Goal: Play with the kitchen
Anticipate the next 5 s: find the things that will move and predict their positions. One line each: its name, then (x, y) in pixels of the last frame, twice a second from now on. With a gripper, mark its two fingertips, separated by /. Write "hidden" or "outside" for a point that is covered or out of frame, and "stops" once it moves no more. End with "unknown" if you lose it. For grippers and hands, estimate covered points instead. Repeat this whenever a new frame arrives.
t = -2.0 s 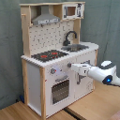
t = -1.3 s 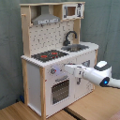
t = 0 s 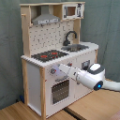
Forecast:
gripper: (59, 65)/(65, 67) (59, 67)/(65, 70) (59, 67)/(64, 72) (60, 67)/(63, 73) (59, 68)/(62, 75) (58, 68)/(60, 76) (58, 67)/(58, 76) (57, 66)/(57, 75) (54, 67)/(56, 75) (52, 67)/(55, 75) (52, 71)/(52, 71)

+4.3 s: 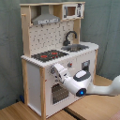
gripper: (53, 67)/(56, 75) (52, 69)/(53, 73) (52, 71)/(52, 71) (52, 71)/(52, 71) (52, 71)/(52, 71) (52, 71)/(52, 71) (52, 71)/(52, 71) (52, 71)/(52, 71) (53, 71)/(53, 71) (53, 71)/(53, 71) (48, 74)/(57, 70)

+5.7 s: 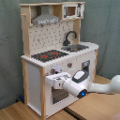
gripper: (47, 74)/(55, 72) (48, 64)/(56, 65) (50, 65)/(58, 67) (54, 66)/(60, 69) (57, 66)/(62, 71) (60, 68)/(65, 74) (64, 70)/(67, 78) (67, 72)/(69, 81) (69, 73)/(70, 82) (70, 73)/(69, 82) (69, 73)/(68, 83)

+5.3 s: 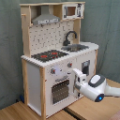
white oven door with window: (60, 92) (60, 92) (60, 92) (60, 92) (62, 93) (63, 95) (65, 96) (66, 97) (66, 97) (67, 99) (67, 100)
gripper: (68, 73)/(66, 82) (67, 72)/(65, 81) (65, 71)/(65, 80) (65, 74)/(65, 78) (66, 78)/(66, 78) (68, 79)/(68, 79) (70, 81)/(70, 81) (70, 82)/(70, 82) (71, 83)/(71, 83) (71, 84)/(71, 84) (71, 86)/(71, 86)

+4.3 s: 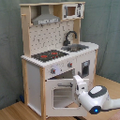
gripper: (71, 84)/(71, 84) (71, 85)/(71, 85) (72, 86)/(72, 86) (73, 81)/(73, 91) (78, 83)/(77, 92) (78, 82)/(77, 92) (77, 80)/(76, 90) (76, 74)/(76, 84) (76, 69)/(77, 79) (76, 65)/(79, 75) (76, 62)/(81, 71)

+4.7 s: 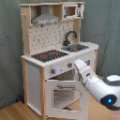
gripper: (76, 64)/(80, 74) (76, 60)/(81, 70) (77, 55)/(84, 65) (81, 51)/(89, 60) (85, 49)/(94, 58) (90, 48)/(100, 57) (93, 48)/(103, 56) (94, 49)/(105, 56) (94, 51)/(105, 57) (90, 54)/(101, 59) (85, 58)/(96, 62)

